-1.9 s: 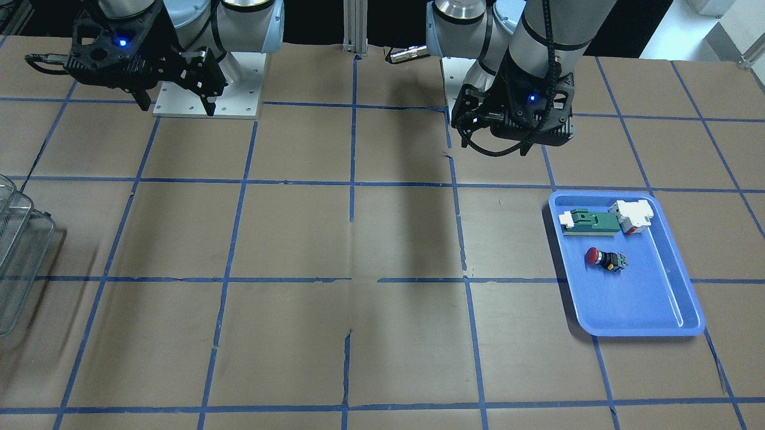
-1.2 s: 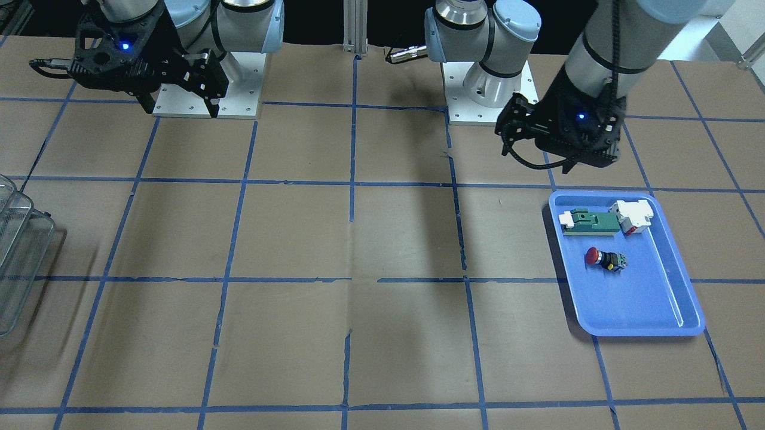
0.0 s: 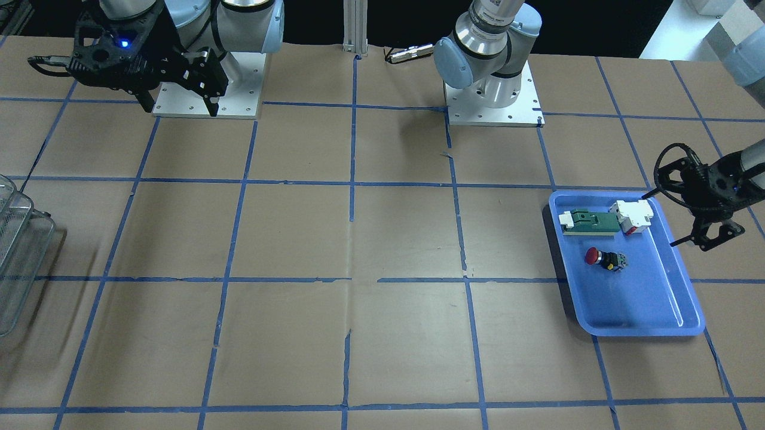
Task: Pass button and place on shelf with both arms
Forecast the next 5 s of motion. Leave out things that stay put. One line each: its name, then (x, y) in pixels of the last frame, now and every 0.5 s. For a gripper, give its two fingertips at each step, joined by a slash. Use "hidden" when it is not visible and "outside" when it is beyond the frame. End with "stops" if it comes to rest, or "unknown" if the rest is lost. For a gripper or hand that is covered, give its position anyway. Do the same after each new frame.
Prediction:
red push button: (606, 259) (606, 259) (606, 259) (606, 258) (606, 256) (592, 252) (554, 244) (469, 225) (385, 207) (344, 187) (302, 167)
robot's left gripper: (670, 242)/(644, 199) (658, 271)/(643, 231) (637, 279)/(628, 243) (623, 275)/(618, 241) (614, 266)/(613, 250) (615, 263)/(613, 247) (570, 260)/(569, 241) (482, 244)/(482, 223) (401, 220)/(402, 198) (346, 197)/(348, 175) (316, 177)/(318, 156)
robot's right gripper: (212, 113)/(153, 108) (212, 114)/(153, 109) (213, 115)/(154, 110) (212, 114)/(153, 110) (213, 113)/(154, 109) (213, 119)/(153, 117) (231, 117)/(170, 136) (231, 111)/(178, 146) (224, 120)/(180, 163) (227, 128)/(188, 174) (243, 150)/(213, 200)

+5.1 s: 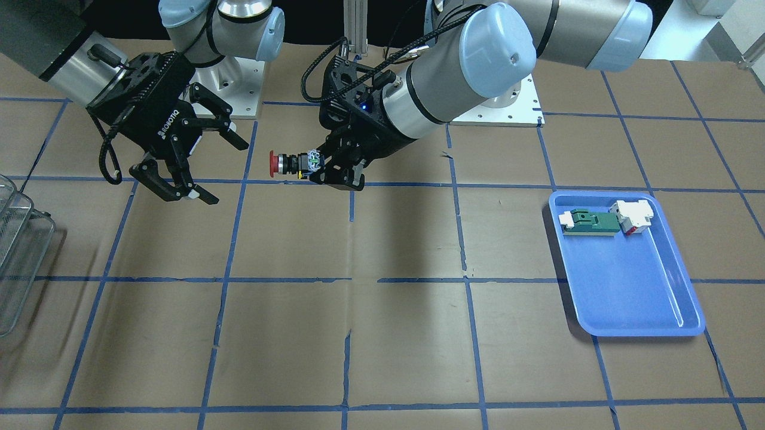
red push button: (296, 164) (295, 162) (293, 160) (291, 158) (290, 156) (290, 154) (290, 151) (290, 153) (288, 157) (287, 160) (218, 168)
robot's left gripper: (314, 178)/(316, 157) (310, 179)/(311, 157) (309, 175)/(311, 154) (309, 173)/(311, 152) (309, 171)/(311, 150) (309, 167)/(310, 146) (309, 165)/(311, 144) (309, 165)/(311, 144) (309, 165)/(311, 144) (314, 173)/(316, 130) (328, 170)/(326, 119)
robot's right gripper: (245, 150)/(217, 200) (258, 145)/(235, 195) (268, 144)/(247, 195) (282, 147)/(264, 197) (287, 145)/(269, 194) (289, 141)/(271, 191) (289, 134)/(270, 184) (290, 142)/(277, 179) (288, 150)/(279, 175) (287, 152)/(279, 174) (280, 157)/(271, 179)

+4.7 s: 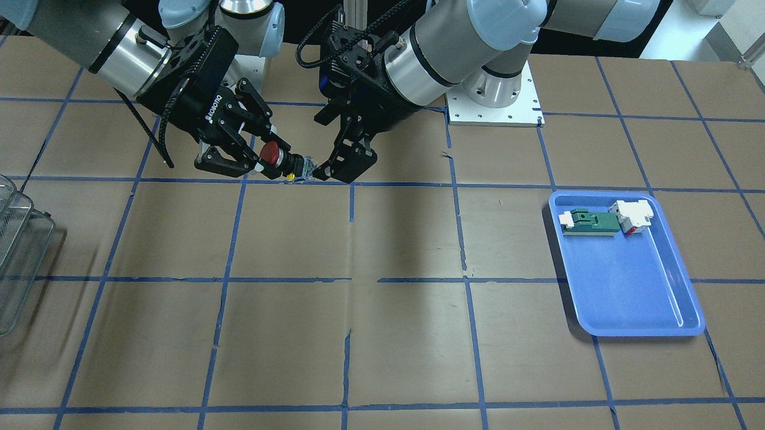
red push button: (287, 161) (185, 171) (83, 181) hidden hidden hidden hidden hidden hidden hidden hidden
robot's left gripper: (316, 174)/(318, 124) (348, 169)/(340, 117) (440, 174)/(403, 133) (483, 169)/(430, 148) (497, 169)/(441, 153) stops
robot's right gripper: (287, 152)/(278, 175) (269, 162)/(259, 183) (137, 181)/(116, 201) outside outside outside outside outside outside outside (13, 150)/outside

